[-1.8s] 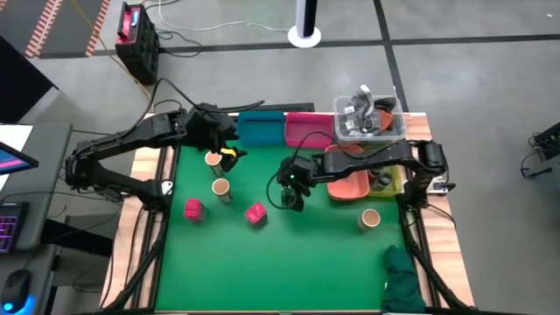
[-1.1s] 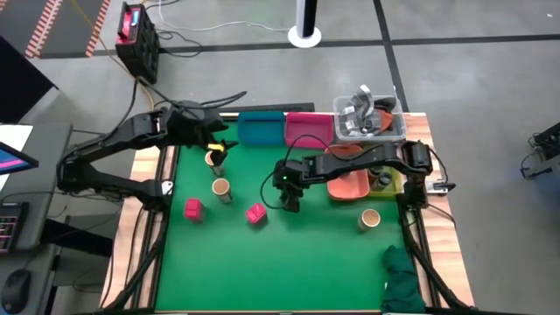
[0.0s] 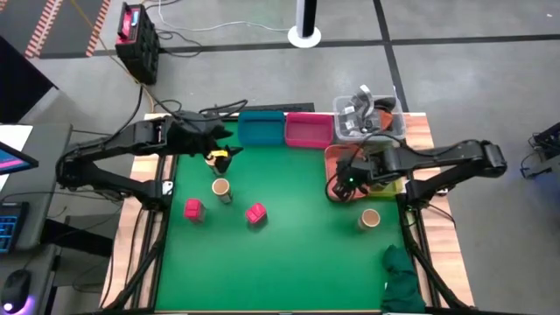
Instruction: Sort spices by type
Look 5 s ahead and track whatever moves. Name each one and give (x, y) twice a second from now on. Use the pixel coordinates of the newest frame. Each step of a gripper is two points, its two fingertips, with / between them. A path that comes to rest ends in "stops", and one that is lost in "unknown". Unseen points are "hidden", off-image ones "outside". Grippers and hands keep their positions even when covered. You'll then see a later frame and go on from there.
pink-lidded spice container: (256, 215) (256, 215) (256, 215) (256, 215) (256, 215) (256, 215) (256, 215) (256, 215) (257, 216) (257, 215) (257, 189)
robot's left gripper: (234, 135)/(243, 148) (238, 139)/(247, 153) (238, 137)/(246, 152) (236, 147)/(243, 161) (220, 166)/(226, 181) (222, 179)/(221, 196) (239, 196)/(241, 215) (254, 202)/(262, 220) (256, 203)/(265, 219) (254, 204)/(260, 219) (259, 196)/(263, 205)
robot's right gripper: (337, 179)/(346, 170) (343, 179)/(353, 172) (339, 178)/(352, 172) (342, 174)/(355, 165) (318, 184)/(329, 173) (318, 186)/(330, 175) (324, 191)/(336, 180) (329, 195)/(341, 185) stops

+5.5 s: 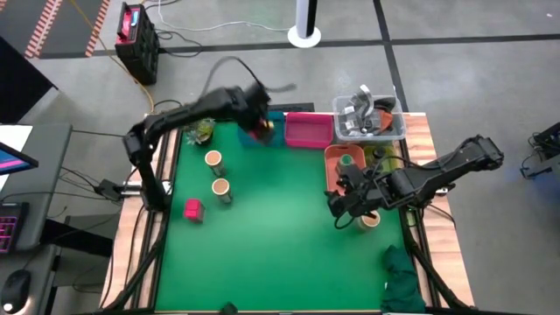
pink-lidded spice container: (260, 134) (256, 111) (253, 117) (250, 124) stops
robot's left gripper: (258, 129)/(267, 135) (253, 108)/(263, 109) (246, 113)/(257, 114) (245, 116)/(256, 117) (244, 121)/(256, 122) (243, 115)/(257, 118) (250, 122)/(255, 136) (236, 156)/(237, 172) (196, 192)/(205, 203) (182, 203)/(195, 210) (182, 204)/(200, 211)

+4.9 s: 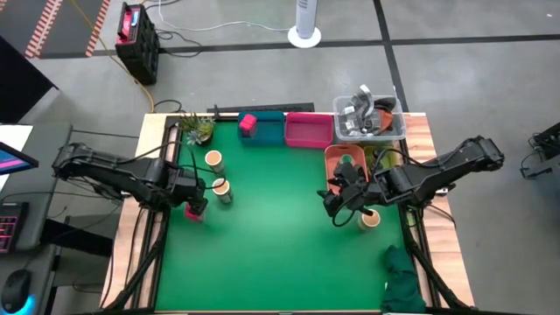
pink-lidded spice container: (194, 211) (194, 211) (194, 212) (197, 219) (213, 225) (230, 206) (240, 171) (250, 136) (252, 123) (255, 125) (262, 130)
robot's left gripper: (179, 202)/(197, 210) (185, 203)/(203, 209) (188, 202)/(200, 206) (195, 206)/(205, 210) (212, 216)/(221, 219) (226, 193)/(235, 196) (253, 151)/(262, 154) (257, 114)/(267, 117) (251, 111)/(261, 114) (258, 113)/(268, 117) (262, 123)/(272, 125)
robot's right gripper: (317, 192)/(328, 181) (316, 192)/(327, 181) (316, 192)/(327, 181) (316, 192)/(327, 181) (316, 191)/(327, 180) (313, 187)/(325, 176) (312, 185)/(324, 175) (312, 183)/(324, 175) stops

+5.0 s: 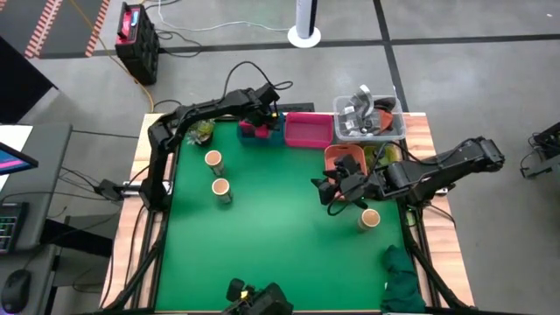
tan-lidded spice jar: (368, 220) (368, 220) (368, 220) (368, 220) (368, 220) (368, 220) hidden hidden hidden (328, 209) (315, 169)
robot's left gripper: (262, 123)/(272, 125) (264, 120)/(277, 123) (266, 99)/(279, 107) (272, 111)/(279, 126) (261, 118)/(267, 135) (258, 114)/(264, 132) (251, 120)/(255, 138) (249, 122)/(253, 140) (261, 122)/(266, 140) (266, 133)/(270, 149) (242, 113)/(250, 128)
robot's right gripper: (311, 180)/(323, 173) (312, 180)/(324, 173) (312, 180)/(325, 172) (317, 193)/(328, 183) (357, 212)/(366, 198) (372, 228)/(383, 208) (369, 229)/(381, 210) (364, 231)/(376, 215) (349, 233)/(358, 221) (327, 217)/(336, 206) (295, 174)/(306, 164)

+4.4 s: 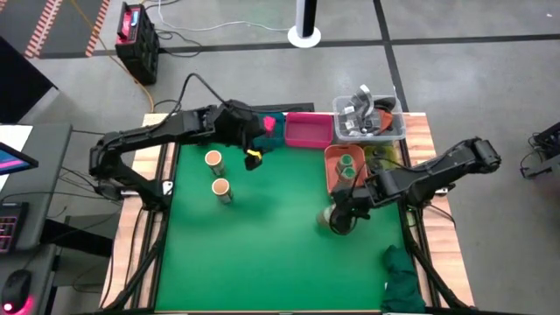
tan-lidded spice jar: (331, 217) (317, 177) (304, 138) (296, 117) (298, 126) stops
tan-lidded spice jar: (214, 163) (214, 163) (214, 163) (214, 163) (214, 163) (214, 163) (214, 163) (214, 163) (215, 164) (218, 163) (235, 157)
robot's left gripper: (269, 132)/(273, 149) (245, 115)/(253, 130) (238, 121)/(246, 134) (236, 126)/(243, 139) (235, 124)/(242, 137) (225, 131)/(233, 143) (216, 143)/(225, 154) (213, 147)/(224, 162) (207, 163)/(218, 177) (215, 162)/(223, 172) (232, 155)/(239, 165)
robot's right gripper: (331, 223)/(340, 212) (303, 183)/(313, 173) (282, 129)/(295, 122) (297, 123)/(310, 118) (293, 134)/(307, 125) (294, 125)/(308, 116) (296, 115)/(310, 103) (298, 132)/(312, 116) (297, 136)/(311, 120) (296, 136)/(311, 121) (307, 143)/(321, 127)

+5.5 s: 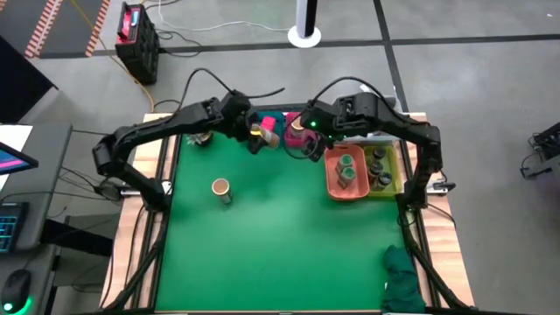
tan-lidded spice jar: (265, 136) (282, 135) (290, 137) (289, 153) (287, 169) (286, 175) stops
robot's left gripper: (259, 135)/(267, 144) (276, 134)/(284, 142) (286, 136)/(292, 146) (288, 153)/(292, 166) (284, 170)/(287, 183) (286, 167)/(289, 183) (270, 140)/(274, 156) (246, 129)/(255, 143) (237, 128)/(247, 141) stops
robot's right gripper: (308, 143)/(321, 126) (306, 164)/(317, 147) (324, 152)/(338, 140) (324, 160)/(338, 149) (322, 176)/(335, 165) (322, 184)/(334, 172) (309, 191)/(319, 176) (280, 191)/(286, 171) (277, 181)/(283, 160) stops

